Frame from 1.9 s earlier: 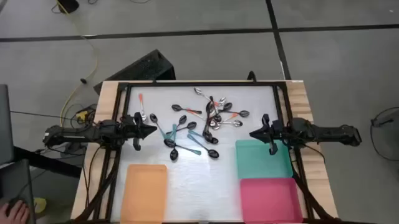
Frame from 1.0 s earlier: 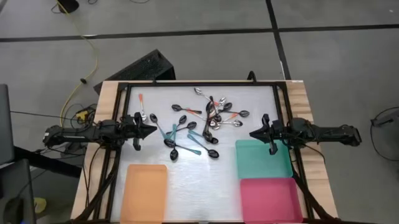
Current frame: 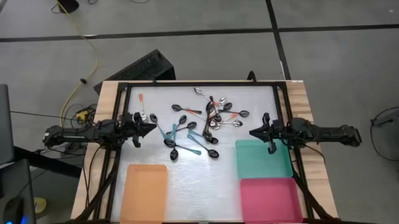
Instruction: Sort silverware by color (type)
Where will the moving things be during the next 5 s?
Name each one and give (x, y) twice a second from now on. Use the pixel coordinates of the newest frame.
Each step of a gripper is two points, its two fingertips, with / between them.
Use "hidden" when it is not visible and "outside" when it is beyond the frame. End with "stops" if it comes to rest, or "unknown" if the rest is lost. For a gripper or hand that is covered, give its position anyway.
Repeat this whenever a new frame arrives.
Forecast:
robot's left gripper: (157, 126)/(157, 126) (153, 115)/(153, 115) (151, 111)/(151, 111) (151, 111)/(151, 111) (151, 111)/(151, 111) (151, 112)/(151, 112) (149, 108)/(149, 108) (139, 95)/(139, 97) (155, 93)/(159, 94) (158, 100)/(162, 101) (146, 99)/(150, 99)
robot's right gripper: (249, 134)/(249, 132) (249, 132)/(249, 130) (249, 132)/(249, 130) (255, 124)/(254, 122) (256, 123)/(255, 121) (256, 123)/(255, 121) (258, 116)/(257, 115) (268, 104)/(268, 100) (250, 101)/(254, 96) (238, 105)/(242, 101) (230, 110)/(233, 106)

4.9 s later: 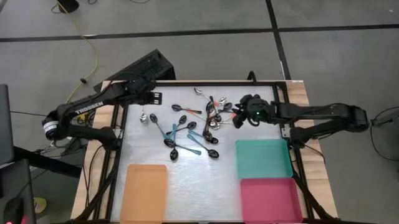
silver spoon with orange handle: (142, 108) (142, 108) (142, 108) (142, 108) (142, 108) (142, 108) (142, 108) (150, 108) (153, 105) (164, 92) (179, 90)
robot's left gripper: (148, 98)/(152, 98) (141, 106)/(145, 105) (139, 109)/(145, 108) (139, 111)/(145, 109) (139, 109)/(145, 108) (140, 114)/(146, 113) (143, 114)/(144, 114) (152, 112)/(152, 112) (155, 107)/(155, 107) (166, 87)/(166, 87) (181, 93)/(181, 93)
robot's right gripper: (231, 109)/(234, 106) (228, 109)/(232, 106) (228, 109)/(232, 106) (228, 109)/(232, 106) (228, 109)/(232, 106) (228, 109)/(232, 105) (228, 109)/(232, 105) (226, 107)/(230, 104) (222, 107)/(226, 104) (217, 101)/(220, 98) (217, 97)/(219, 91)

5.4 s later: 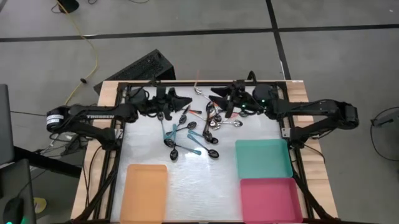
silver spoon with orange handle: (192, 95) (195, 98) (199, 101) (201, 101) (204, 101) (206, 101) (206, 100) (206, 99) (206, 100) (222, 101) (242, 105)
robot's left gripper: (192, 99)/(192, 99) (200, 103)/(200, 103) (200, 104)/(200, 104) (200, 103)/(200, 103) (205, 106)/(205, 106) (206, 104)/(206, 104) (206, 104)/(206, 104) (206, 103)/(206, 103) (206, 103)/(206, 103) (203, 105)/(204, 109) (192, 96)/(193, 100)
robot's right gripper: (208, 96)/(210, 89) (200, 96)/(201, 88) (200, 96)/(201, 88) (200, 96)/(201, 88) (198, 99)/(199, 91) (199, 97)/(200, 89) (200, 95)/(202, 88) (203, 93)/(204, 89) (203, 94)/(203, 93) (213, 86)/(213, 85) (240, 100)/(240, 100)

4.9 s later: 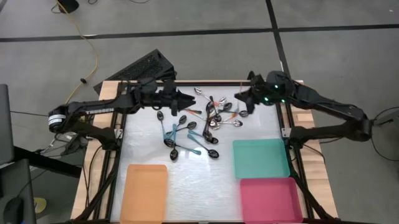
silver spoon with orange handle: (239, 101) (253, 121) (260, 141) (259, 148) (258, 152) stops
robot's left gripper: (194, 98)/(195, 102) (185, 99)/(186, 102) (179, 95)/(181, 98) (179, 94)/(180, 98) (178, 95)/(180, 99) (177, 96)/(179, 100) (177, 103)/(180, 106) (163, 116)/(169, 118) (163, 122)/(169, 124) (160, 125)/(167, 126) (161, 128)/(165, 128)
robot's right gripper: (235, 97)/(235, 96) (248, 120)/(248, 120) (256, 145)/(256, 145) (258, 153)/(258, 153) (259, 155)/(258, 153) (256, 156)/(255, 151) (249, 152)/(249, 145) (248, 138)/(249, 131) stops

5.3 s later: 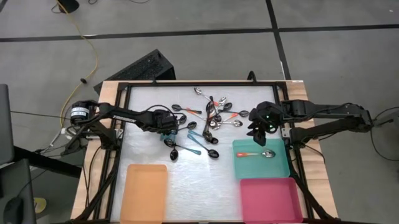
black spoon with teal handle: (162, 126) (171, 119) (180, 112) (190, 106) (190, 106) (190, 106) (194, 92) (207, 92) (183, 133) (165, 169) (151, 189)
black spoon with teal handle: (177, 126) (180, 127) (183, 128) (186, 129) stops
robot's left gripper: (165, 127)/(166, 127) (174, 118)/(174, 118) (187, 102)/(187, 102) (190, 107)/(190, 107) (190, 108)/(190, 108) (190, 108)/(190, 108) (189, 108)/(190, 109) (179, 88)/(180, 89) (156, 63)/(156, 64) (152, 62)/(152, 62) (155, 64)/(154, 65)
robot's right gripper: (246, 135)/(248, 129) (231, 122)/(232, 115) (206, 107)/(206, 101) (191, 107)/(192, 100) (186, 106)/(187, 98) (187, 105)/(187, 104) (192, 91)/(192, 90) (204, 92)/(204, 92) (180, 134)/(180, 134) (163, 172)/(163, 172) (149, 191)/(149, 190)

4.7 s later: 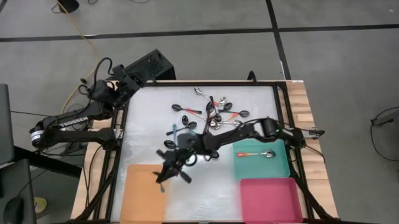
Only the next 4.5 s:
black spoon with teal handle: (158, 181) (151, 186) (151, 183) (151, 189) stops
robot's left gripper: (153, 62)/(153, 63) (155, 65)/(155, 65) (156, 66)/(155, 66) (156, 66)/(156, 66) (147, 60)/(146, 60) (122, 58)/(119, 59) (124, 65)/(123, 66) (132, 69)/(132, 70) stops
robot's right gripper: (157, 183)/(157, 183) (148, 188)/(148, 188) (150, 184)/(149, 182) (151, 177)/(148, 170) (164, 134)/(163, 127) (199, 114)/(200, 107) (223, 100)/(225, 94) (228, 109)/(232, 104) (214, 134)/(217, 127) (207, 123)/(212, 118)

